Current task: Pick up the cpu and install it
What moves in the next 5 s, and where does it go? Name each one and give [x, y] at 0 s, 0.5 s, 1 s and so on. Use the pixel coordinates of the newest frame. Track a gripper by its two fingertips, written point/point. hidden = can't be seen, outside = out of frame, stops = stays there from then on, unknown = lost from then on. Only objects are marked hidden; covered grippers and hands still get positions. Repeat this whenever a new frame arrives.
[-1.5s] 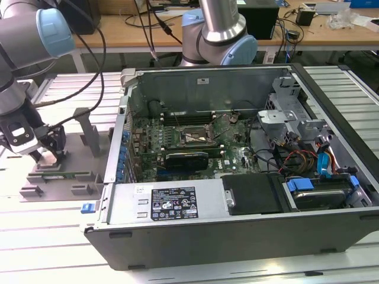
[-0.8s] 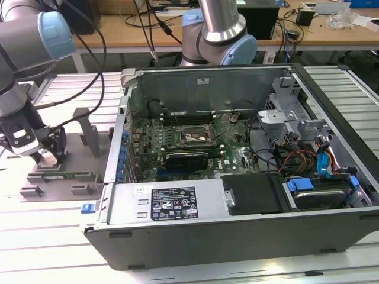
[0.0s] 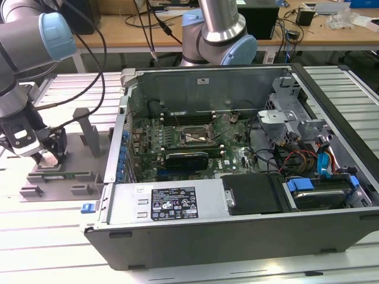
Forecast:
square silver CPU: [49, 160] [49, 160] [49, 160] [49, 160] [49, 160] [49, 159] [48, 158] [47, 156] [45, 155] [44, 153] [43, 151]
gripper: [60, 159]/[41, 160] [61, 159]/[42, 160] [62, 159]/[41, 160] [60, 158]/[42, 160] [60, 158]/[41, 159] [59, 157]/[41, 158] [59, 157]/[41, 158] [58, 155]/[39, 156] [57, 152]/[38, 154] [56, 150]/[36, 152] [54, 148]/[35, 150]

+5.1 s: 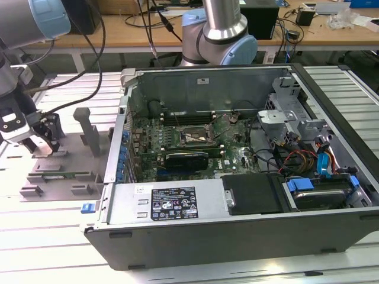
square silver CPU: [43, 150] [41, 148] [40, 147] [38, 145] [37, 143] [36, 140] [34, 137] [32, 135] [30, 132] [29, 130] [26, 126]
gripper: [54, 148]/[35, 149] [53, 146]/[34, 148] [52, 145]/[32, 146] [51, 143]/[31, 144] [50, 140]/[29, 141] [48, 138]/[28, 139] [47, 135]/[26, 137] [45, 133]/[24, 134] [43, 130]/[22, 131] [42, 127]/[20, 128] [40, 124]/[18, 125]

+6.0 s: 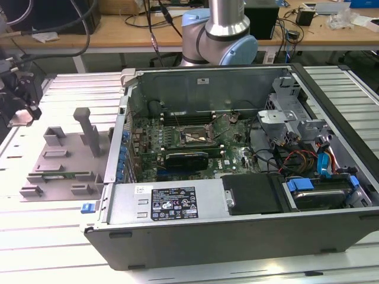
square silver CPU: [21, 119] [16, 112] [12, 106] [8, 100] [5, 94] [2, 88] [0, 84] [2, 83] [5, 82] [13, 82] [23, 82]
gripper: [35, 116]/[13, 117] [32, 110]/[9, 111] [28, 103]/[4, 104] [24, 97]/[0, 99] [21, 92]/outside [17, 85]/outside [14, 80]/outside [16, 80]/outside [21, 80]/outside [30, 80]/[4, 81] [38, 80]/[12, 81]

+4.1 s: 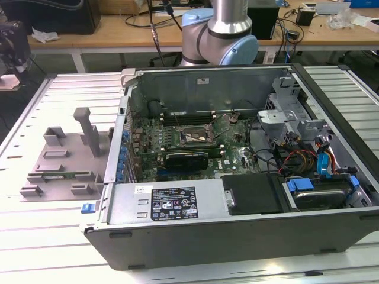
square silver CPU: [6, 82] [15, 82] [24, 82] [34, 82] [44, 81] [55, 81] [66, 80] [76, 80] [86, 79] [98, 79] [111, 79]
gripper: [23, 80]/outside [31, 80]/[6, 81] [40, 80]/[15, 81] [48, 80]/[23, 81] [60, 80]/[35, 81] [70, 80]/[45, 81] [81, 79]/[56, 81] [92, 79]/[67, 80] [100, 79]/[75, 80] [116, 79]/[91, 80] [125, 79]/[101, 80]

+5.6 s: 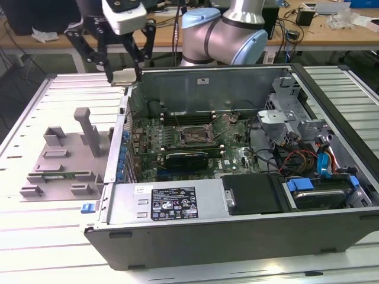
square silver CPU: [124, 78] [139, 78] [154, 77] [169, 77] [181, 76] [187, 77] [188, 79] [188, 85] [189, 91] [189, 96] [189, 101]
gripper: [139, 79]/[115, 80] [151, 78]/[126, 79] [165, 78]/[141, 79] [181, 78]/[157, 79] [196, 78]/[172, 79] [200, 78]/[176, 79] [200, 81]/[177, 82] [201, 87]/[178, 88] [201, 92]/[179, 93] [201, 96]/[179, 97] [200, 102]/[179, 103]

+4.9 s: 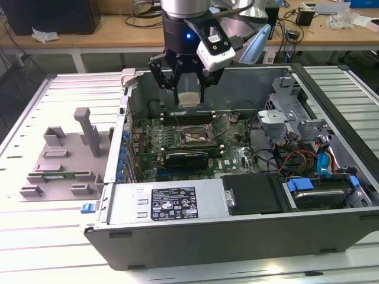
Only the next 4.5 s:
square silver CPU: [189, 100] [189, 104] [191, 107] [193, 110] [194, 111] [196, 113] [196, 114] stops
gripper: [200, 100]/[179, 101] [200, 105]/[179, 106] [202, 108]/[182, 110] [204, 111]/[184, 112] [205, 112]/[186, 113] [206, 114]/[187, 115] stops

